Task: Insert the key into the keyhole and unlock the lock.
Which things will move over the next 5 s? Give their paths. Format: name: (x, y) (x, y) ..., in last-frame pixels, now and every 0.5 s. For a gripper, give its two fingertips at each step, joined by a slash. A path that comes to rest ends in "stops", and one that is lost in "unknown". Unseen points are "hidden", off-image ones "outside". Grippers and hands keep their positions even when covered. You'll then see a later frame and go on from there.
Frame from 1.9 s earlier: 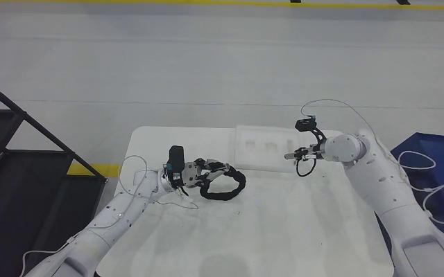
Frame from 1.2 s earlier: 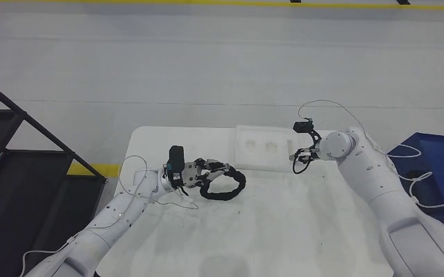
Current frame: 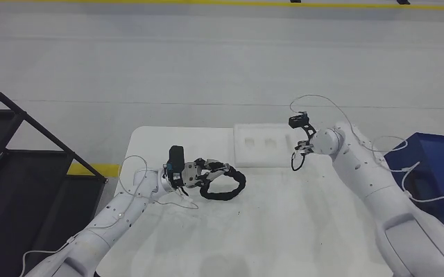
black sleeved chain lock: (223, 183) (223, 183) (223, 183) (223, 183) (227, 185) (230, 182) (231, 183) (232, 188) (231, 185) stops
small metal key with ring: hidden (289, 148) (282, 149) (276, 151) (265, 167) (259, 171) (258, 173) (255, 178) (253, 176) stops
robot's left gripper: (223, 166)/(224, 167) (223, 166)/(224, 167) (223, 166)/(224, 167) (223, 166)/(224, 167) (234, 167)/(234, 169) (234, 168)/(235, 170) (236, 168)/(237, 170) (233, 176)/(233, 178) (233, 173)/(234, 175) stops
robot's right gripper: (296, 150)/(296, 150) (287, 147)/(287, 147) (278, 150)/(278, 150) (277, 149)/(277, 149) (261, 167)/(261, 167) (257, 172)/(257, 171) (254, 172)/(255, 172) (251, 178)/(252, 178) (248, 175)/(248, 175) stops

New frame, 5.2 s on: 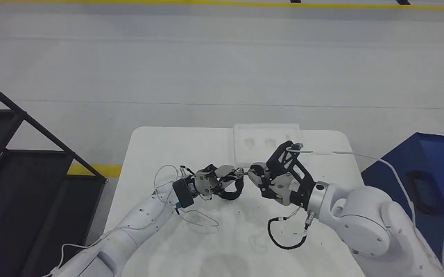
black sleeved chain lock: (230, 184) (230, 184) (230, 185) (230, 185) (227, 183) (227, 183) (232, 186) (232, 187) (233, 188) (236, 191) (238, 193)
small metal key with ring: (253, 173) (250, 172) (248, 171) (252, 169) (253, 166) (256, 166) (261, 170) (261, 171) stops
robot's left gripper: (234, 172)/(235, 174) (236, 172)/(236, 174) (237, 173)/(238, 175) (239, 171)/(239, 173) (235, 166)/(235, 168) (242, 167)/(242, 169) (247, 169)/(247, 171) stops
robot's right gripper: (246, 173)/(247, 173) (243, 174)/(244, 173) (240, 175)/(243, 172) (243, 203)/(263, 157) (262, 212)/(270, 161) (263, 207)/(273, 157) (268, 202)/(271, 151) (261, 179)/(263, 162) (259, 172)/(259, 171) (259, 169)/(260, 167) (261, 190)/(273, 151)

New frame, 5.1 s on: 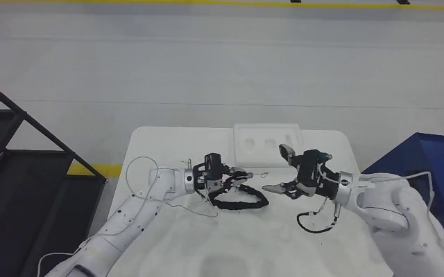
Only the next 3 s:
black sleeved chain lock: (239, 194) (238, 198) (237, 203) (237, 206) stops
small metal key with ring: (259, 174) (261, 190) (263, 205) (264, 218) stops
robot's left gripper: (247, 175)/(247, 177) (253, 198)/(253, 200) (250, 177)/(248, 212) (225, 114)/(231, 155) (210, 79)/(219, 120) (203, 80)/(211, 119) (203, 80)/(211, 119)
robot's right gripper: (263, 193)/(277, 149) (265, 194)/(275, 149) (266, 191)/(271, 151) (277, 160)/(281, 121) (280, 142)/(286, 101) (282, 138)/(289, 97) (282, 138)/(289, 97)

